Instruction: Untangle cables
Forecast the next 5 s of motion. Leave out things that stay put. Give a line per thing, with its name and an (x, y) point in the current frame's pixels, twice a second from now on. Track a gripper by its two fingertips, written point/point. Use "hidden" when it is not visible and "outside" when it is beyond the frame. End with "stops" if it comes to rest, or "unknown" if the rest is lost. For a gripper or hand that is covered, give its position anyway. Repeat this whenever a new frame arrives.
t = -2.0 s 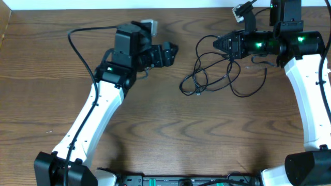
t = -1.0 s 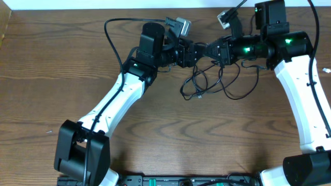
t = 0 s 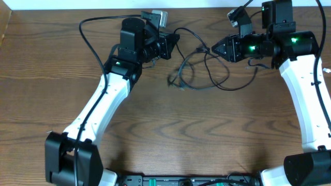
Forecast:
long black cable: (202, 65) (195, 63) (182, 64) (165, 69) (165, 73) (165, 73) (167, 74) (173, 67) (185, 56) (202, 58) (209, 62)
short black cable: (202, 70) (194, 68) (177, 66) (161, 67) (162, 70) (161, 71) (162, 71) (152, 63) (106, 48) (88, 53) (119, 63)
robot's left gripper: (177, 35)/(178, 35) (173, 29)/(174, 29) (155, 14)/(156, 14) (151, 13)/(152, 13) (151, 13)/(152, 13) (151, 14)/(152, 14) (148, 13)/(149, 13) (124, 2)/(125, 3) (38, 10)/(39, 10) (12, 17)/(13, 16) (67, 34)/(68, 33)
robot's right gripper: (213, 49)/(218, 47) (214, 49)/(221, 47) (210, 52)/(220, 50) (191, 55)/(200, 51) (165, 65)/(173, 62) (158, 67)/(165, 64) (154, 75)/(162, 72) (168, 76)/(174, 75) (205, 65)/(208, 66) (233, 66)/(233, 66) (227, 42)/(227, 42)

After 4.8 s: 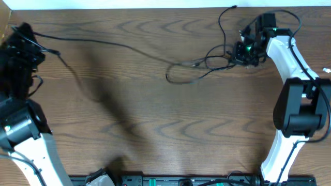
long black cable: (204, 61) (213, 64) (199, 70) (193, 71) (190, 71) (193, 66) (190, 70) (193, 70) (197, 66) (200, 61) (204, 60)
short black cable: (90, 54) (152, 72) (153, 70) (148, 70) (145, 70) (153, 65) (164, 66) (172, 69) (177, 71) (181, 74) (184, 75)
robot's left gripper: (30, 28)/(31, 27) (94, 42)/(107, 37) (143, 48)/(160, 52) (192, 62)/(204, 72) (207, 79)/(212, 84) (162, 54)/(162, 54) (102, 45)/(103, 44) (106, 55)/(112, 54) (118, 57)/(140, 60) (150, 51)/(170, 59) (147, 51)/(167, 59)
robot's right gripper: (229, 59)/(229, 59) (230, 34)/(230, 34) (223, 36)/(223, 36) (224, 37)/(224, 37) (224, 38)/(224, 38) (244, 42)/(244, 42) (265, 44)/(265, 44) (251, 36)/(251, 36) (240, 24)/(240, 24) (247, 17)/(247, 17) outside

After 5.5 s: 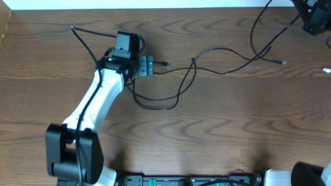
long black cable: (209, 66) (207, 68) (208, 69) (211, 67) (218, 53) (227, 45) (249, 50) (252, 86) (247, 98) (244, 98) (240, 97)
short black cable: (185, 75) (185, 75) (185, 75) (186, 74) (188, 70) stops
robot's left gripper: (127, 65)/(149, 65) (113, 75)/(134, 72) (116, 77)/(128, 73) (121, 79)/(123, 78) (113, 47)/(114, 47) outside (174, 6)/(175, 7) (227, 50)/(229, 51) (227, 56)/(228, 56) (225, 54)/(226, 55) (225, 54)/(226, 55)
robot's right gripper: outside outside (280, 5)/(280, 5) (279, 6)/(279, 6) (281, 10)/(281, 10) (283, 10)/(283, 10) outside outside (281, 33)/(299, 34) (239, 50)/(249, 33) (223, 44)/(224, 40)

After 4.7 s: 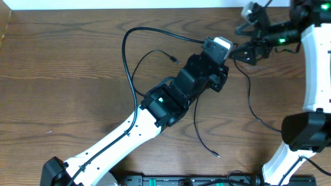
long black cable: (243, 98) (238, 96) (277, 75) (285, 78) (293, 83) (299, 87) (298, 87) (300, 82) (304, 74) (308, 66) (309, 64)
robot's left gripper: (225, 54)/(226, 55) (222, 53)/(227, 56) (215, 49)/(235, 61) (215, 49)/(235, 61) (215, 49)/(235, 61) (212, 49)/(232, 60) (186, 52)/(211, 63) stops
robot's right gripper: (227, 55)/(234, 34) (229, 35)/(229, 35) outside outside outside outside (295, 49)/(318, 62) (277, 64)/(293, 73) (278, 69)/(287, 75) (324, 34)/(324, 34) outside

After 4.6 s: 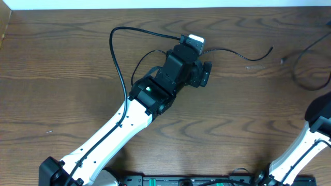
long black cable: (309, 65) (309, 63) (308, 62) (306, 60) stops
short black cable: (189, 68) (189, 68) (189, 68) (189, 68) (189, 68) (189, 68) (189, 68) (189, 68) (191, 70) (221, 71) (272, 85)
robot's left gripper: (185, 53)/(209, 63) (185, 53)/(209, 63) (183, 52)/(211, 64) (177, 50)/(205, 60) (139, 53)/(167, 56) (133, 57)/(161, 57) (132, 58)/(160, 58) stops
robot's right gripper: outside outside outside (312, 17)/outside (244, 31)/(261, 34) (211, 42)/(220, 49) (209, 45)/(216, 52) (206, 44)/(213, 51) (206, 49)/(206, 49) outside outside

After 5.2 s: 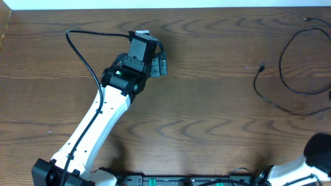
short black cable: (284, 101) (284, 96) (282, 96) (282, 96) (282, 96) (282, 96) (284, 96) (287, 97) (290, 98) (292, 95) (294, 93)
robot's right gripper: outside outside (276, 53)/(301, 59) (264, 62)/(286, 67) (246, 81)/(265, 85) (238, 81)/(249, 84) (246, 76)/(252, 78) (253, 75)/(253, 75) (277, 65)/(277, 65) outside (292, 39)/(309, 47)

